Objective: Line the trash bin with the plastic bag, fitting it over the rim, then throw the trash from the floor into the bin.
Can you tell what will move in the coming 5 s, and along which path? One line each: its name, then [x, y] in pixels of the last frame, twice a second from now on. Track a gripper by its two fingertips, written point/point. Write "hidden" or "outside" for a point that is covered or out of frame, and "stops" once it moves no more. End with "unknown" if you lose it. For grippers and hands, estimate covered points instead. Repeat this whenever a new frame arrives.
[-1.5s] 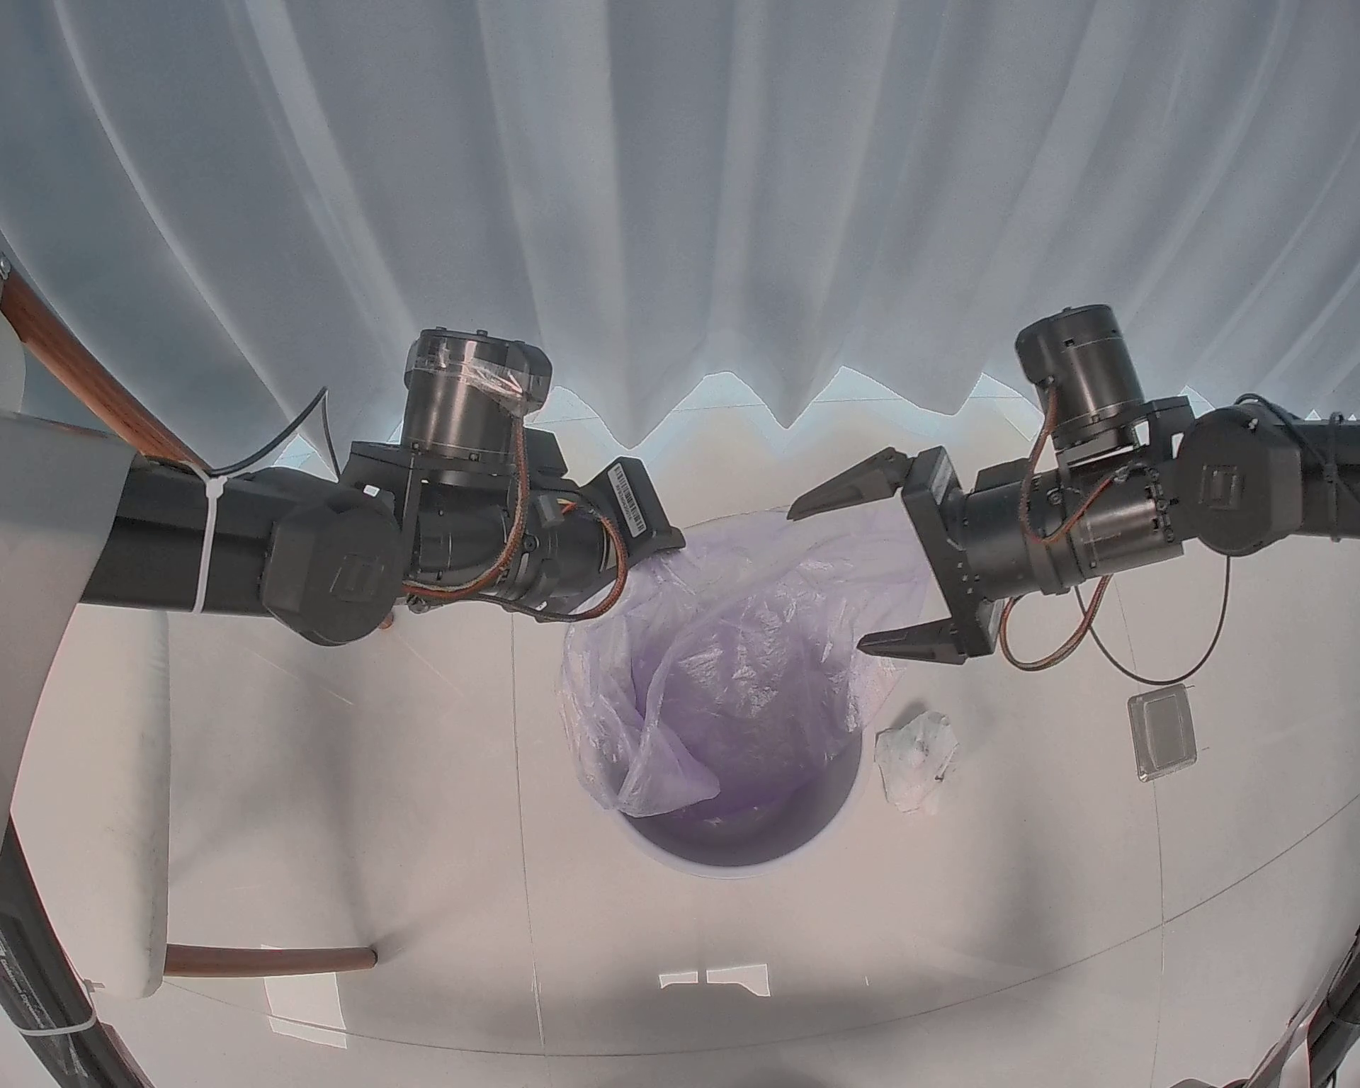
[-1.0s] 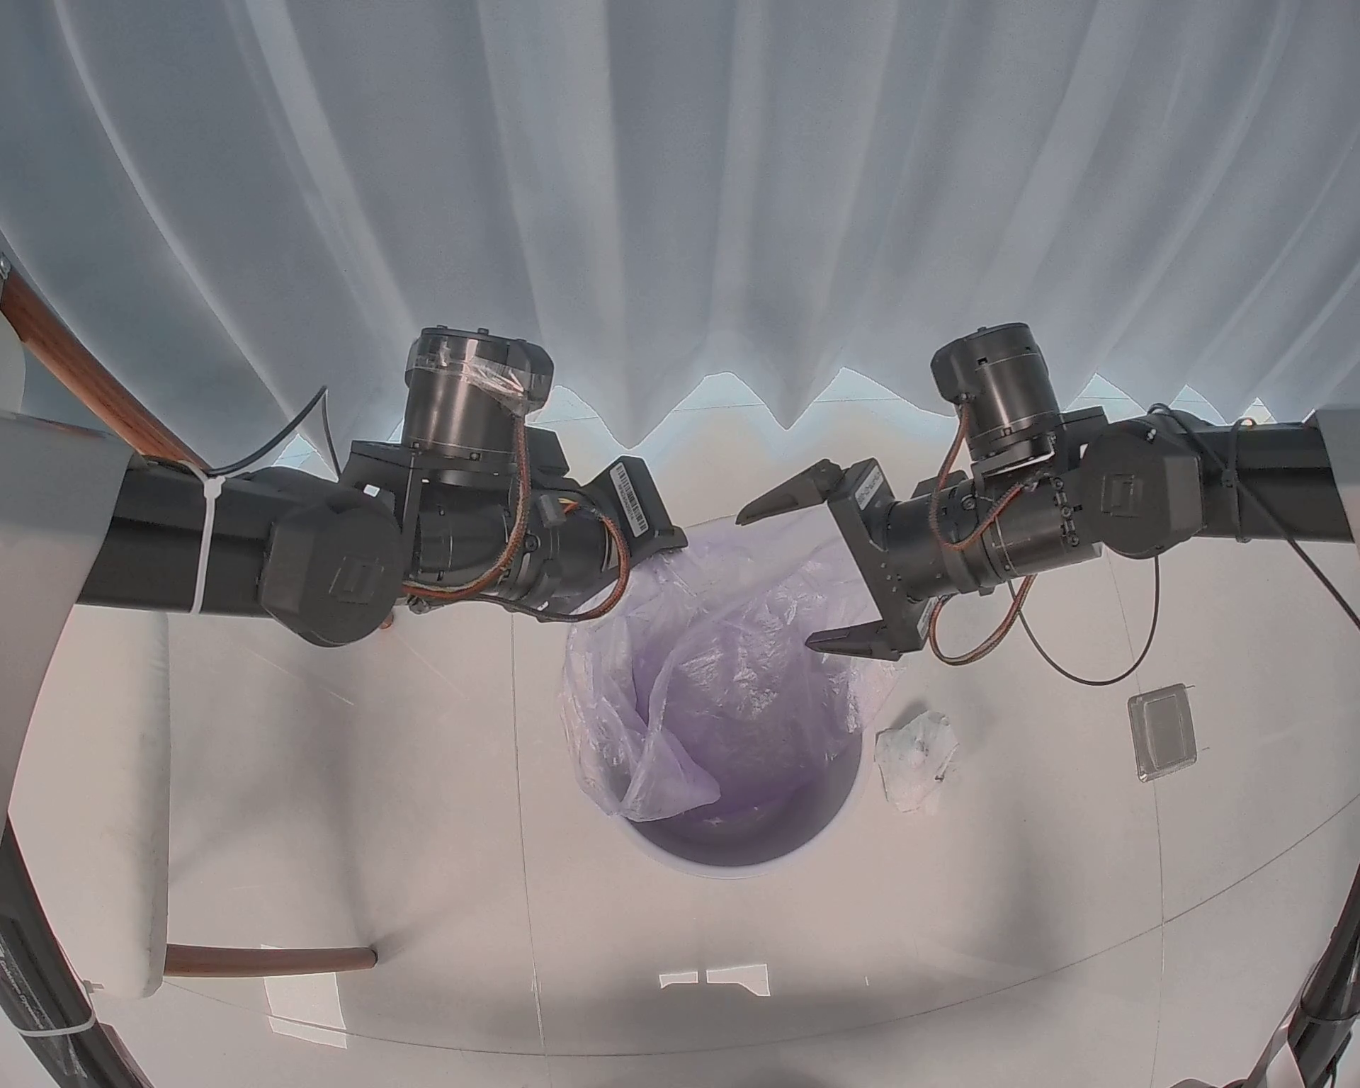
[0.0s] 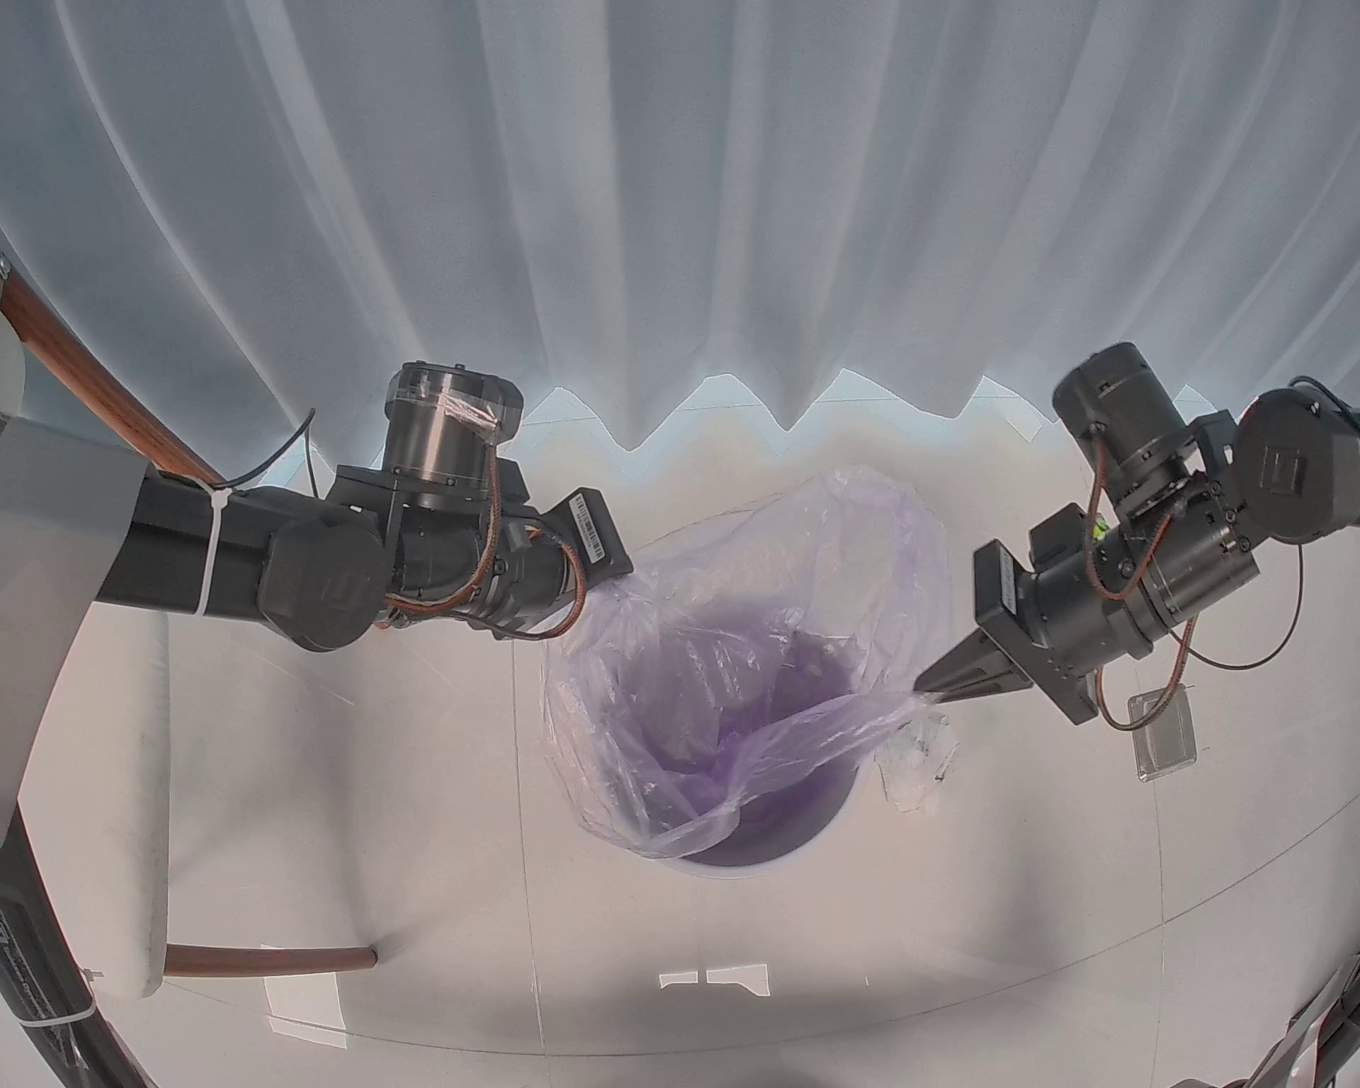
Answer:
purple plastic bag: [742, 667] [733, 660] [724, 653] [720, 668] [724, 699] [725, 705] [721, 710] [719, 710] [728, 725] [744, 751] [742, 756]
robot's left gripper: [623, 573]/[627, 570] [543, 661]/[548, 658] [535, 618]/[540, 616] [517, 680]/[521, 678] [520, 753]/[525, 751] [517, 738]/[543, 728] [433, 768]/[533, 731] [410, 798]/[501, 771] [415, 813]/[502, 781] [486, 862]/[585, 842] [540, 872]/[646, 854]
robot's right gripper: [927, 700]/[932, 704] [943, 607]/[947, 611] [928, 571]/[932, 574] [940, 660]/[944, 663] [941, 727]/[945, 729] [939, 733]/[960, 744] [903, 705]/[969, 786] [797, 727]/[870, 802] [837, 846]/[842, 849] [868, 979]/[873, 980] [815, 987]/[908, 1002]

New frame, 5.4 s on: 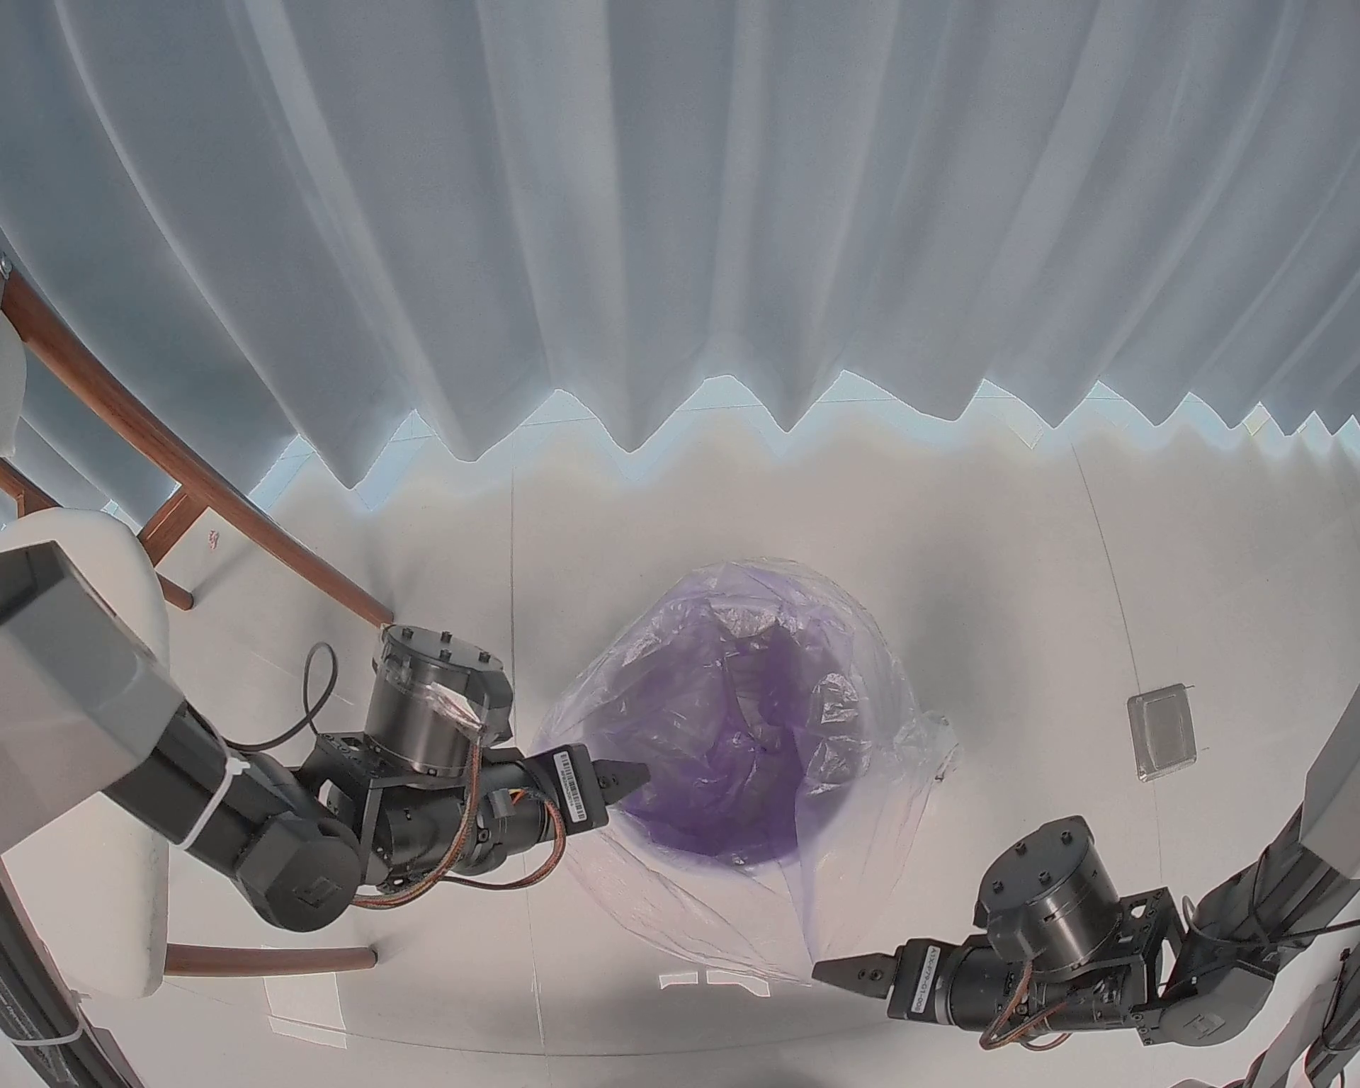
purple plastic bag: [739, 756] [736, 758] [732, 766] [728, 770] [727, 766] [726, 765] [725, 765] [725, 765] [725, 762] [720, 754] [720, 727]
robot's left gripper: [566, 798]/[642, 774] [578, 811]/[583, 809] [566, 845]/[571, 844] [553, 845]/[558, 845] [538, 828]/[545, 828] [491, 842]/[599, 844] [539, 696]/[652, 728] [617, 640]/[720, 685] [667, 672]/[672, 674] [663, 646]/[668, 648] [652, 595]/[657, 596]
robot's right gripper: [823, 973]/[919, 992] [880, 798]/[955, 839] [939, 815]/[944, 817] [925, 824]/[929, 826] [914, 796]/[946, 811] [922, 824]/[993, 853] [953, 763]/[1018, 791] [938, 672]/[1003, 705] [893, 663]/[963, 658] [847, 707]/[905, 674] [859, 591]/[863, 591]

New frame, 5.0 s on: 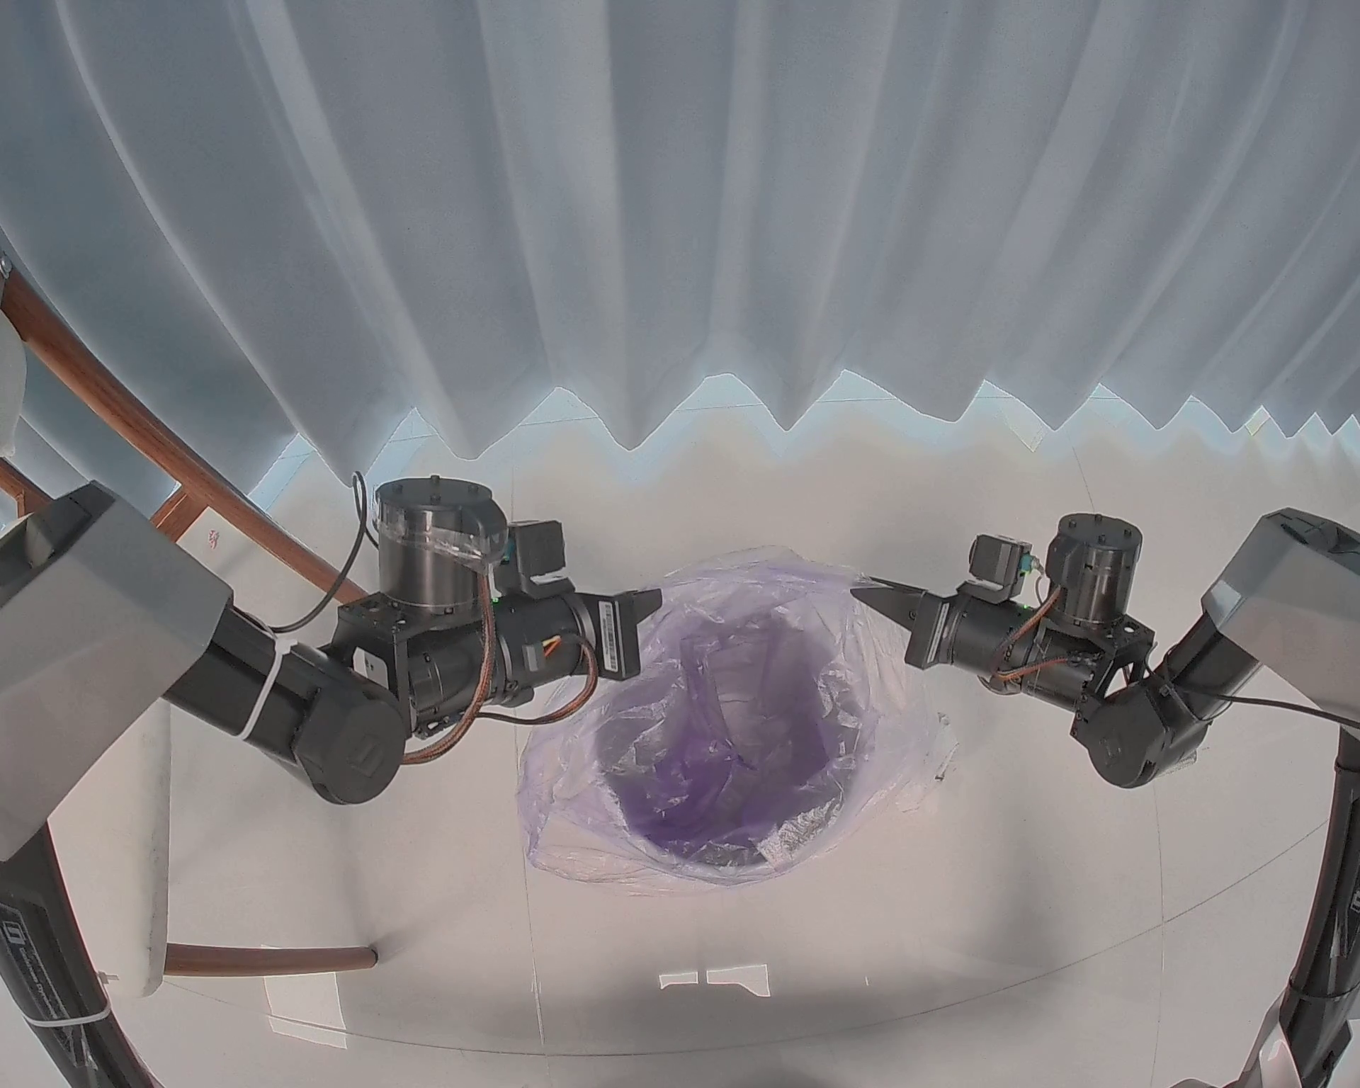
robot's left gripper: [652, 595]/[657, 596] [623, 567]/[626, 564] [590, 568]/[591, 564] [577, 553]/[579, 549] [562, 620]/[609, 613] [579, 634]/[644, 656] [620, 574]/[623, 573] [614, 589]/[616, 585] [600, 615]/[602, 611] [576, 636]/[579, 629] [524, 649]/[552, 559]
robot's right gripper: [859, 591]/[863, 591] [859, 528]/[861, 531] [865, 560]/[867, 563] [866, 573]/[868, 577] [862, 576]/[864, 580] [863, 579]/[865, 582] [863, 572]/[865, 576] [863, 548]/[865, 552] [863, 573]/[865, 577] [865, 597]/[868, 604] [923, 584]/[944, 671]

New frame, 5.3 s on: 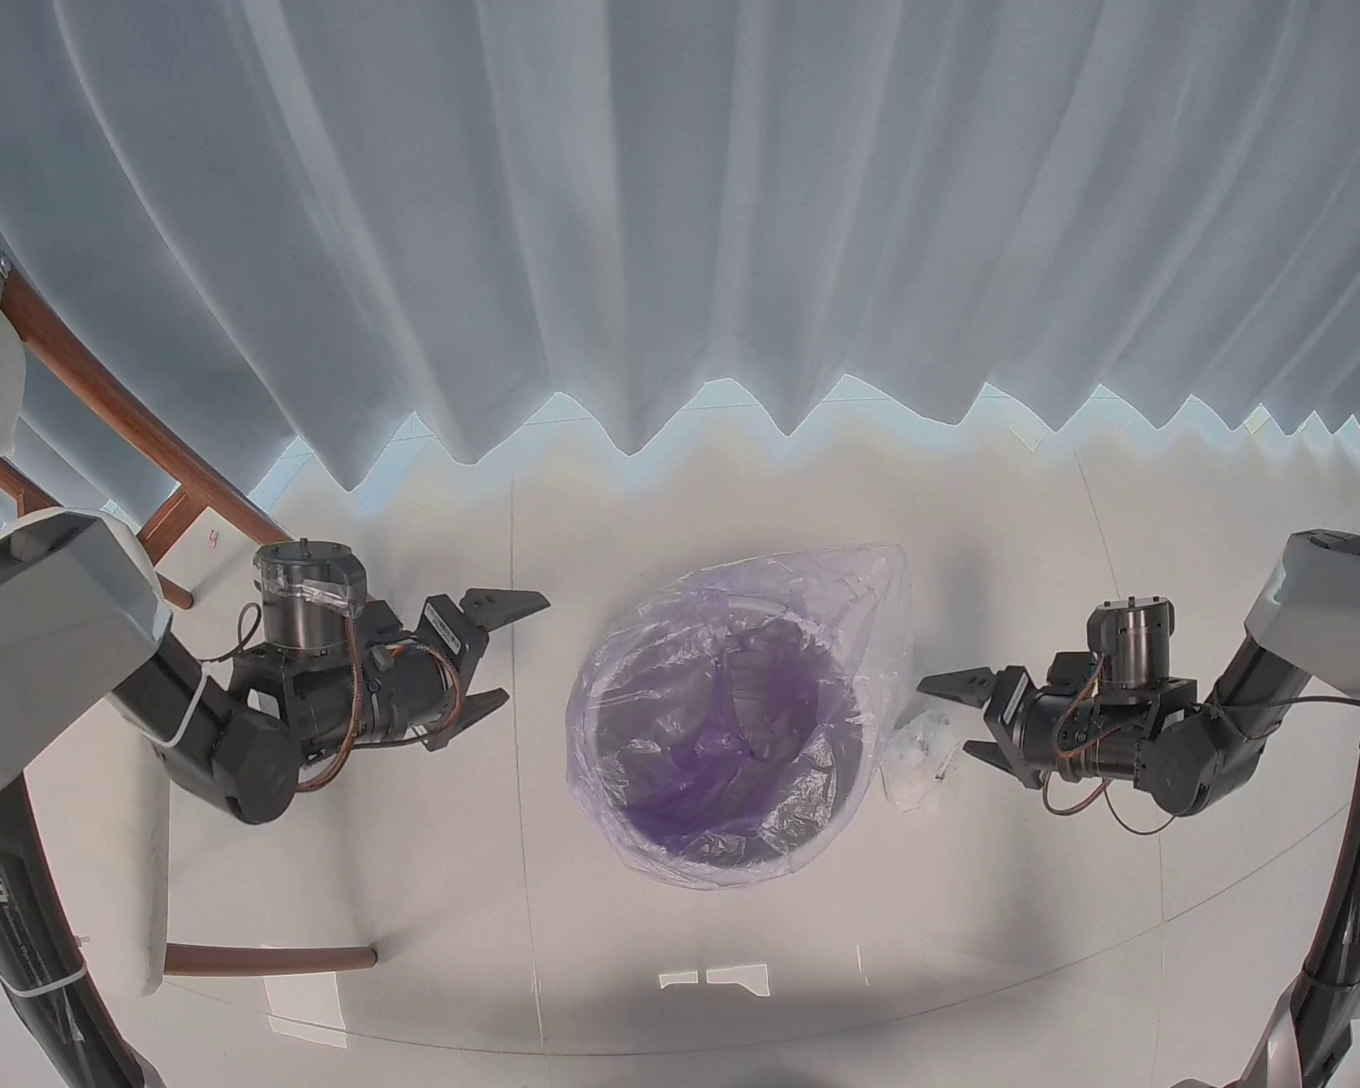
purple plastic bag: [733, 716] [733, 716] [732, 700] [728, 666] stops
white trash bin: [727, 735] [727, 735] [727, 718] [725, 680] [725, 669] stops
robot's left gripper: [508, 691]/[547, 604] [442, 635]/[470, 533] [354, 618]/[360, 508] [340, 625]/[355, 532] [334, 661]/[353, 579] [322, 676]/[339, 596] [318, 681]/[333, 602] [321, 685]/[337, 609] [318, 692]/[333, 616] [319, 701]/[334, 627] [319, 702]/[334, 628]
robot's right gripper: [924, 694]/[968, 752] [975, 677]/[1013, 748] [947, 683]/[994, 748] [883, 682]/[961, 726] [814, 705]/[899, 739] [792, 700]/[875, 733] [825, 682]/[912, 719] [804, 687]/[901, 720] [783, 712]/[882, 737] [765, 694]/[864, 714] [789, 704]/[875, 721]

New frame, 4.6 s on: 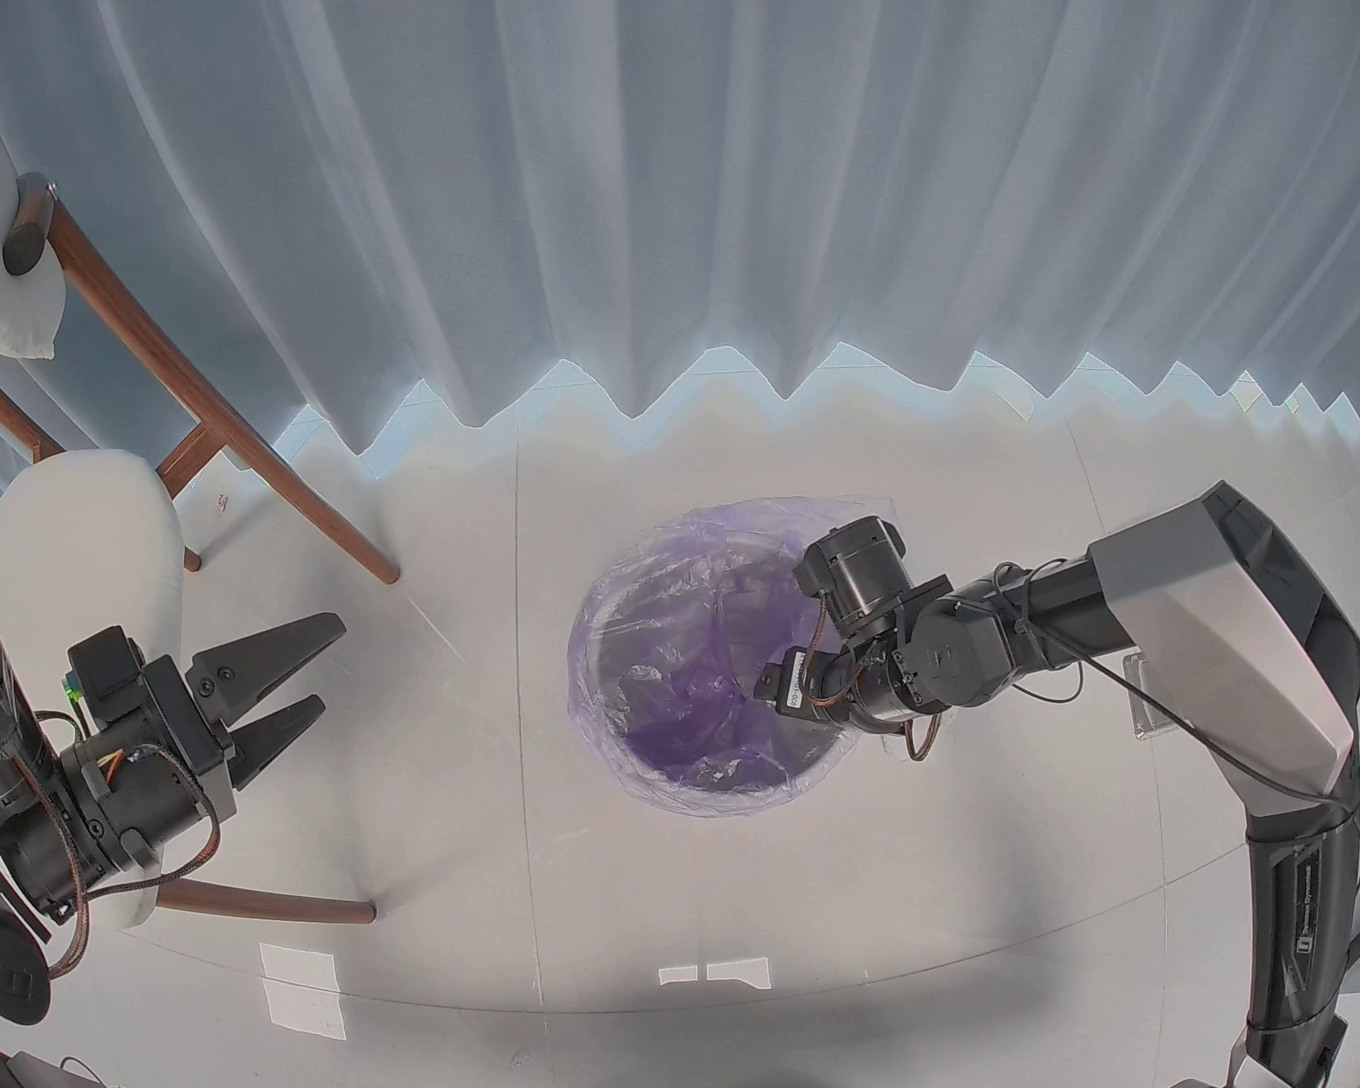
purple plastic bag: [727, 657] [727, 657] [715, 668] [704, 680] [732, 744] [756, 802] [739, 813] [734, 804] [725, 774] [717, 760] [728, 725]
white trash bin: [725, 669] [725, 669] [719, 680] [713, 691] [712, 753] [713, 809] [697, 819] [689, 810] [695, 779] [687, 765] [701, 732]
robot's left gripper: [319, 702]/[335, 628] [319, 702]/[334, 628] [324, 700]/[339, 628] [345, 664]/[363, 587] [455, 676]/[459, 585] [518, 679]/[523, 583] [568, 645]/[563, 531] [579, 622]/[579, 610] [525, 635]/[525, 630] [471, 633]/[471, 628] [423, 635]/[410, 530]
robot's right gripper: [767, 697]/[865, 715] [803, 707]/[860, 719] [785, 655]/[797, 664] [801, 725]/[812, 731] [855, 823]/[864, 825] [865, 850]/[873, 851] [849, 865]/[858, 865] [842, 856]/[850, 856] [841, 811]/[849, 813] [844, 788]/[851, 791] [852, 777]/[859, 781]

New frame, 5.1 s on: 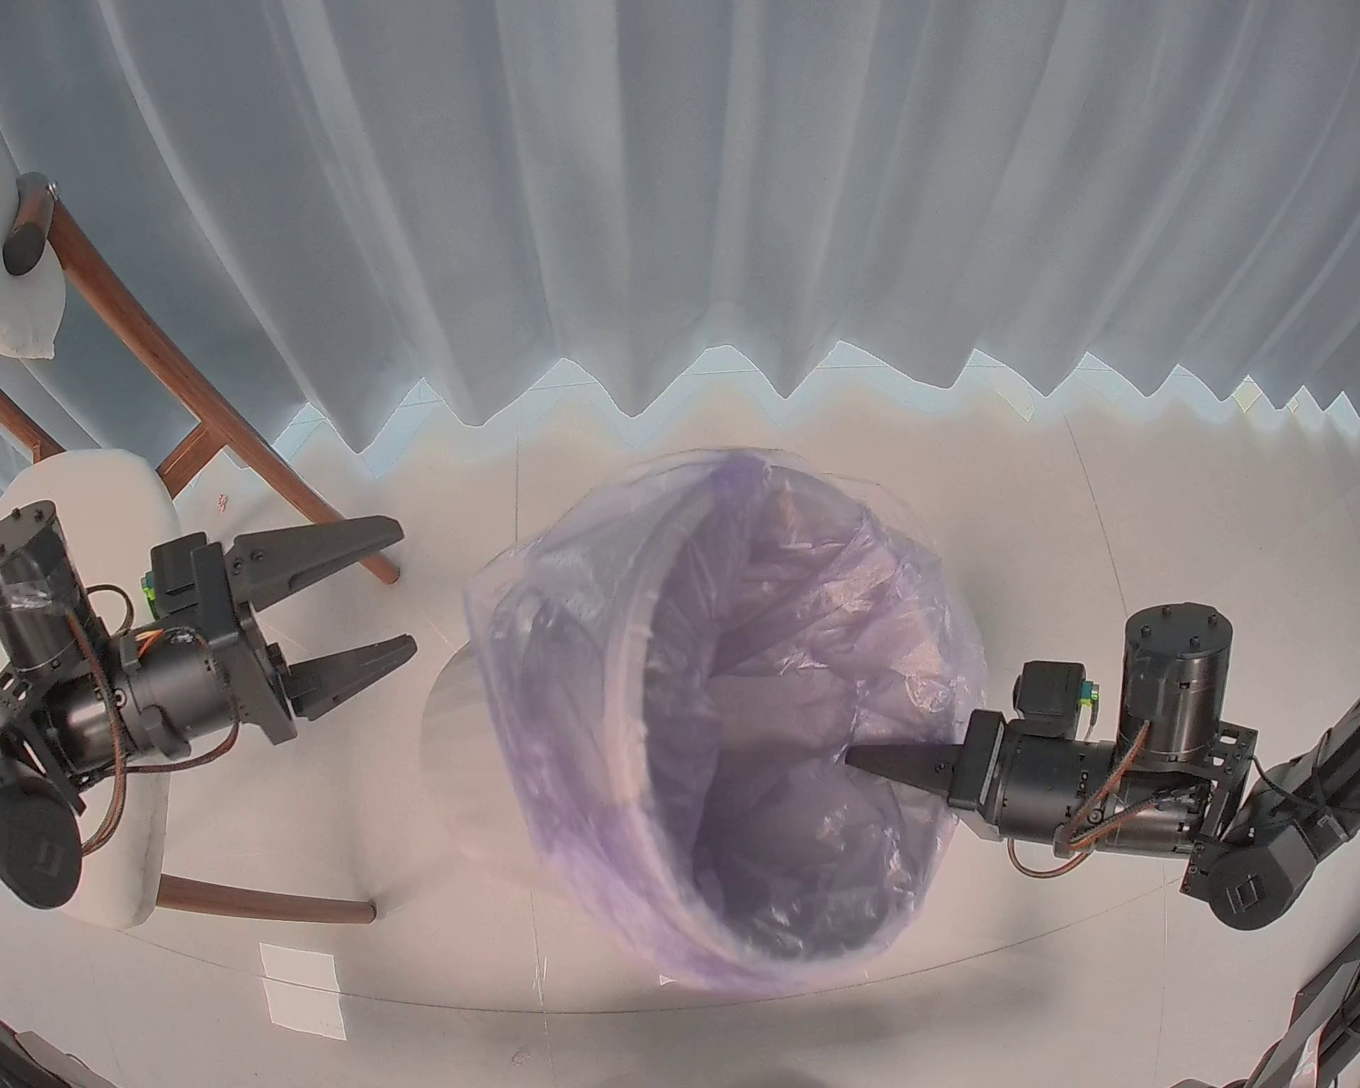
purple plastic bag: [731, 716] [769, 614] [768, 618] [797, 593] [787, 593] [777, 593] [789, 590] [805, 589] [838, 664] [841, 695] [827, 690]
white trash bin: [706, 725] [727, 633] [733, 626] [790, 595] [786, 595] [781, 595] [798, 591] [815, 590] [831, 666] [827, 711] [816, 714]
robot's left gripper: [409, 643]/[390, 537] [470, 694]/[439, 593] [591, 629]/[589, 519] [607, 608]/[609, 558] [592, 590]/[592, 585] [550, 591]/[550, 586] [502, 589]/[502, 584] [489, 622]/[491, 570] [390, 629]/[408, 581] [458, 644]/[533, 655] [549, 590]/[686, 654]
robot's right gripper: [856, 758]/[863, 764] [849, 721]/[854, 733] [832, 738]/[837, 750] [827, 739]/[832, 751] [828, 735]/[833, 748] [832, 742]/[836, 755] [848, 766]/[851, 779] [857, 766]/[860, 780] [902, 816]/[910, 826] [932, 797]/[945, 801] [933, 777]/[947, 778]

